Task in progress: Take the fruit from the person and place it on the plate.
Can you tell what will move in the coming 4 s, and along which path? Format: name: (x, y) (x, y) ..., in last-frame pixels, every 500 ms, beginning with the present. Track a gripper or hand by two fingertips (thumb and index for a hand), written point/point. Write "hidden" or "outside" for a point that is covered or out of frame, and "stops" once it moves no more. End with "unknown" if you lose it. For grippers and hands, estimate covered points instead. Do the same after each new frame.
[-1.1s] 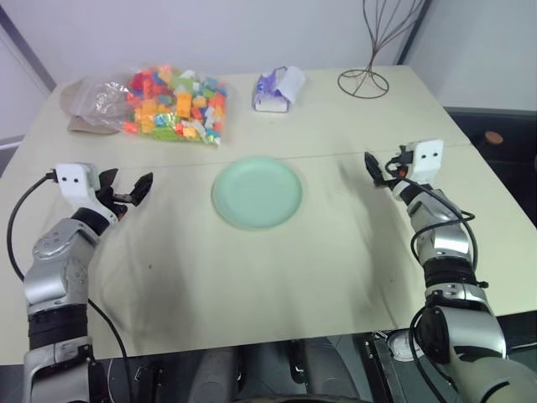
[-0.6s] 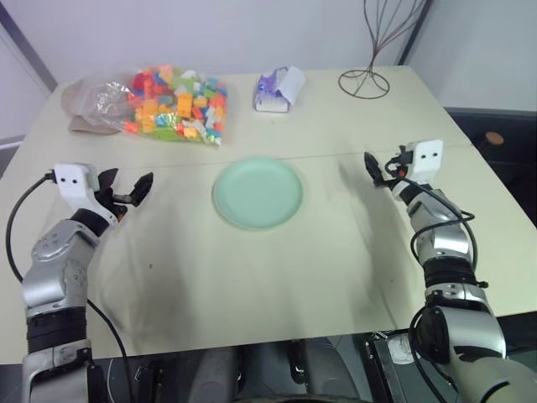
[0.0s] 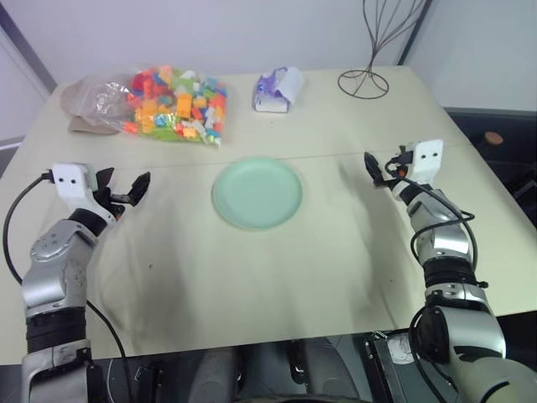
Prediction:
green and yellow mango: hidden hidden (408, 71) (382, 75) (386, 75) (388, 73) (391, 75) (357, 115) (322, 152)
left gripper: (149, 172)/(114, 168) (149, 173)/(114, 168) (149, 173)/(113, 169) (156, 173)/(123, 166) (187, 173)/(165, 153) (196, 161)/(175, 138) (196, 165)/(173, 143) (191, 176)/(167, 154) (188, 184)/(164, 160)
right gripper: (365, 152)/(402, 146) (365, 152)/(402, 147) (365, 153)/(402, 147) (365, 153)/(402, 147) (366, 140)/(403, 133) (362, 90)/(399, 78) (351, 95)/(385, 83) (325, 134)/(351, 121) (298, 175)/(319, 160)
person's hand: outside outside (428, 67)/(398, 57) (404, 64)/(375, 60) (407, 63)/(379, 59) (411, 57)/(385, 57) (415, 54)/(393, 61) (441, 75)/(424, 79) (466, 93)/(453, 92)

